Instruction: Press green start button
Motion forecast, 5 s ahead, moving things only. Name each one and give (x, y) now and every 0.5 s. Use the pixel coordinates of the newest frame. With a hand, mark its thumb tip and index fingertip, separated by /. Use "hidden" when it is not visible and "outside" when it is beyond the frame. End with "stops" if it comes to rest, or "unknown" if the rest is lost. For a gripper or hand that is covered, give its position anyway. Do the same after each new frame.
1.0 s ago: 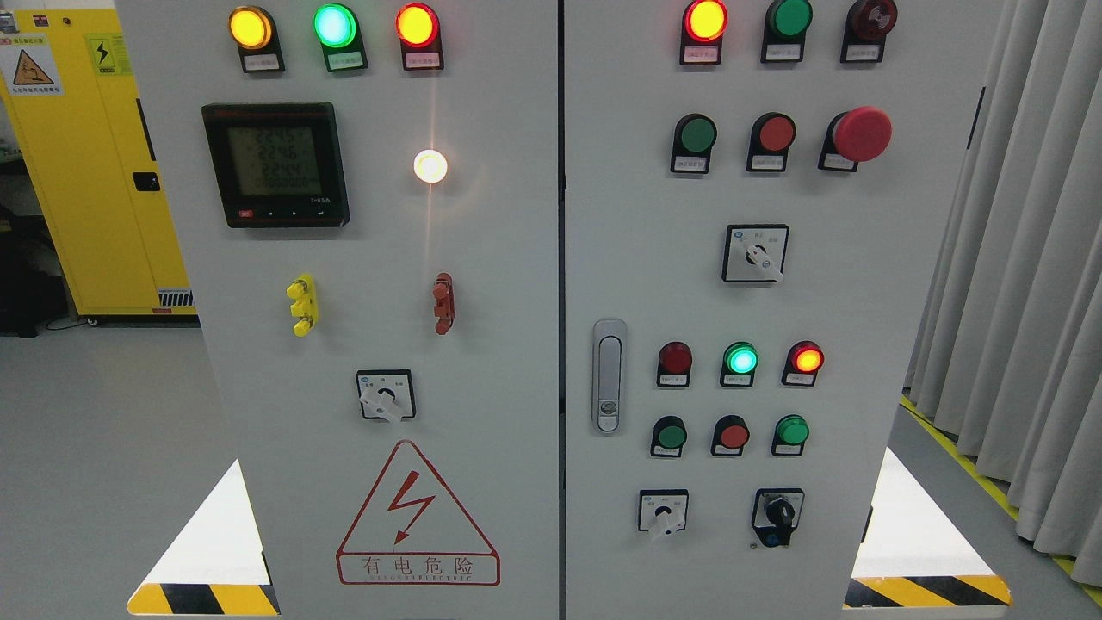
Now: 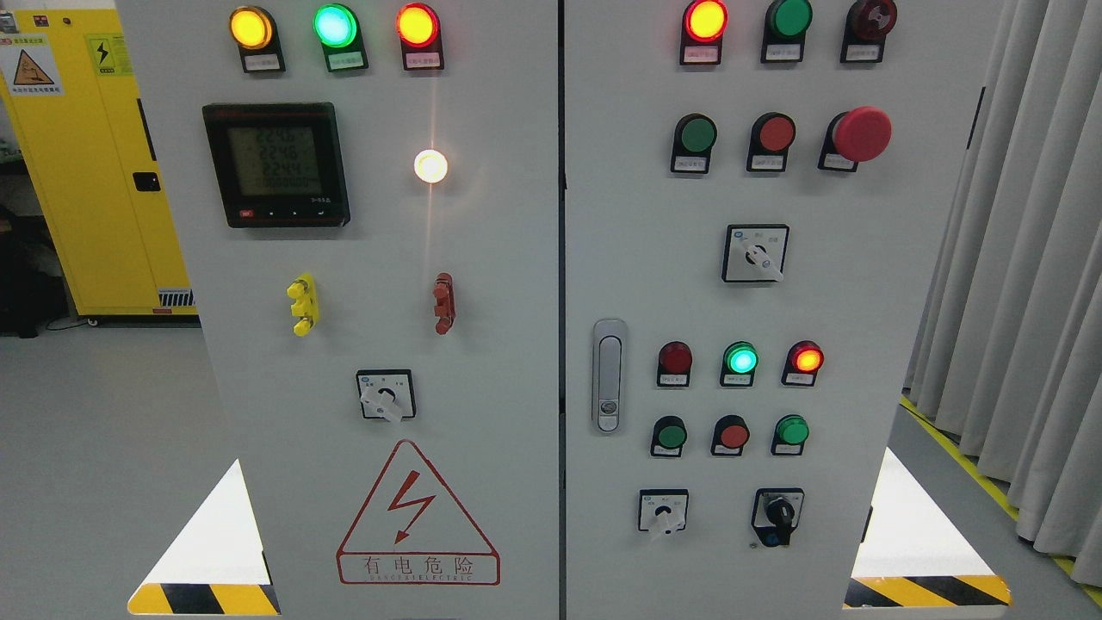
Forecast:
robot hand: outside outside outside outside outside outside (662, 618)/(669, 590) (666, 614)/(674, 511) (672, 578)/(682, 472) (675, 547)/(688, 439) (668, 546)/(681, 441)

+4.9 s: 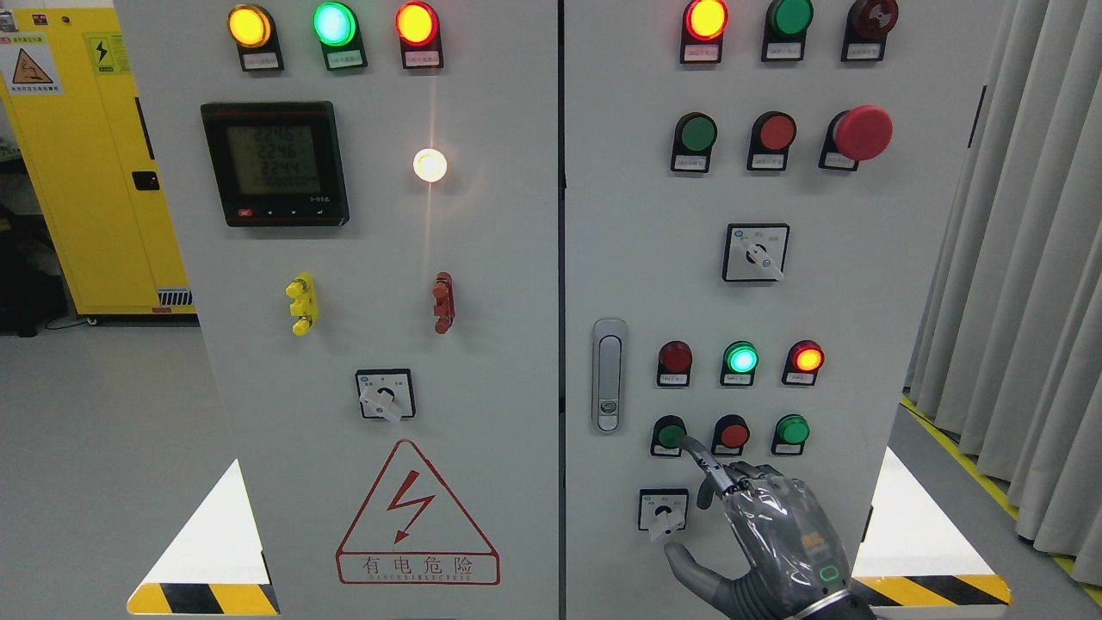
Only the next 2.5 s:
robot's right hand: (682, 531) (678, 531) (675, 526) (681, 528) (689, 538) (654, 530)

